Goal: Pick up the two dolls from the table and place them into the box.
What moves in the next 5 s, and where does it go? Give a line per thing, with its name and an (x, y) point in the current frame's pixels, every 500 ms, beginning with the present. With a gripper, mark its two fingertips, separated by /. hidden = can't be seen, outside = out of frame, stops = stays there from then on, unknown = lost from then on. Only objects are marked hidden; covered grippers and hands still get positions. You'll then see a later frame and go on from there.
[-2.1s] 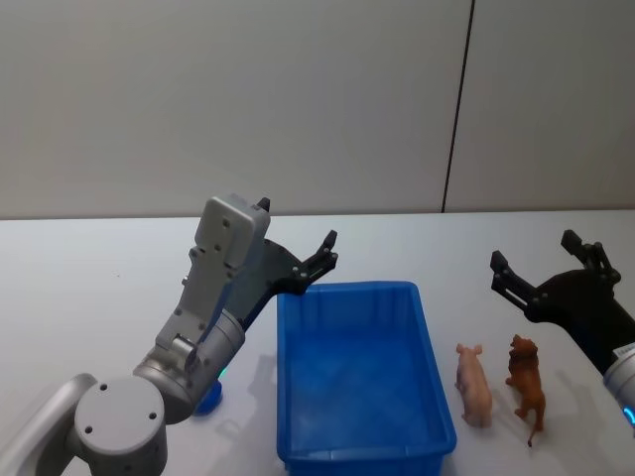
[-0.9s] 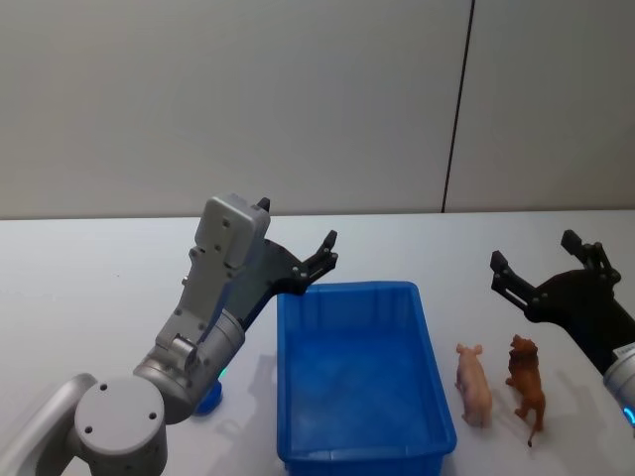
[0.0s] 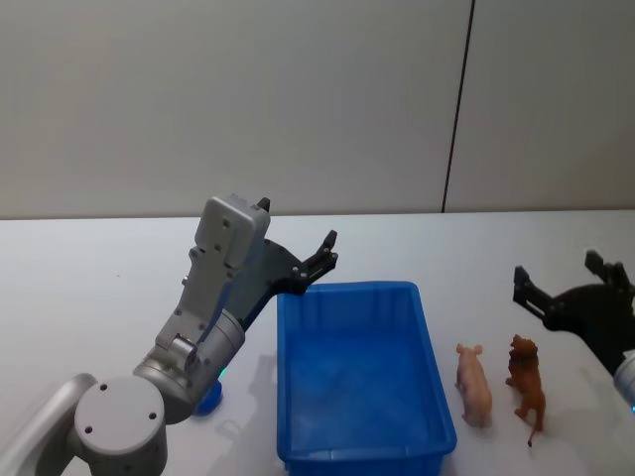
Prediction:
brown toy lion: (526, 382) (526, 382) (526, 382) (526, 382) (527, 378) (529, 363) (519, 321) (469, 292) (394, 299) (322, 360) (317, 361)
robot's right gripper: (519, 279)/(586, 263) (518, 328)/(583, 314) (511, 368)/(574, 355) (503, 391)/(560, 379) (512, 393)/(542, 387) (521, 382)/(541, 378) (509, 338)/(530, 332) (457, 311)/(477, 302) (381, 311)/(404, 297) (340, 321)/(383, 293) (370, 319)/(424, 292)

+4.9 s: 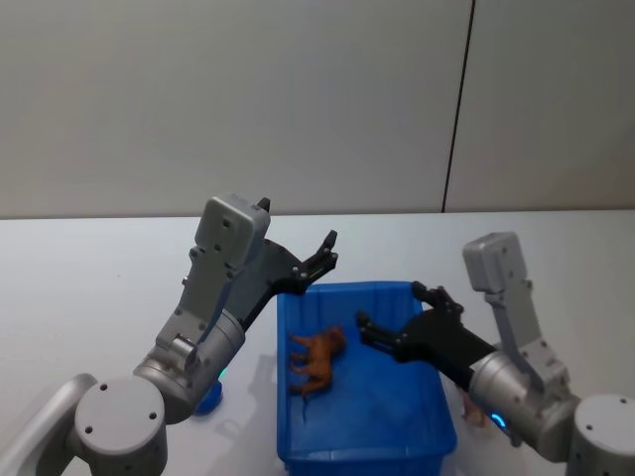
pink toy pig: (474, 387) (474, 387) (474, 387) (474, 387) (475, 383) (476, 372) (477, 362) (443, 372) (409, 382) (382, 391) (382, 391)
robot's right gripper: (362, 319)/(415, 291) (420, 329)/(478, 307) (457, 357)/(519, 338) (455, 382)/(514, 364) (449, 393)/(494, 379) (457, 396)/(479, 389) (463, 373)/(486, 365) (440, 327)/(463, 317) (377, 309)/(407, 291) (346, 314)/(401, 280) (391, 306)/(451, 278)

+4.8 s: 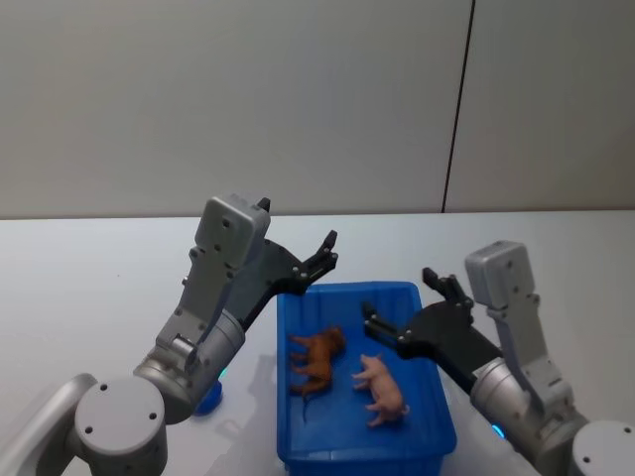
small blue toy: (203, 391) (203, 391) (203, 391) (203, 391) (203, 391) (203, 391) (203, 391) (202, 390) (207, 375) (244, 366) (310, 396)
robot's left gripper: (266, 200)/(330, 232) (266, 201)/(329, 233) (237, 228)/(301, 254) (193, 278)/(256, 295) (176, 318)/(238, 331) (171, 345)/(232, 355) (174, 358)/(229, 367) (185, 367)/(215, 373) (195, 357)/(215, 361) (228, 311)/(243, 316) (277, 276)/(287, 281)
robot's right gripper: (367, 308)/(425, 277) (428, 307)/(490, 284) (457, 310)/(521, 290) (466, 311)/(531, 292) stops

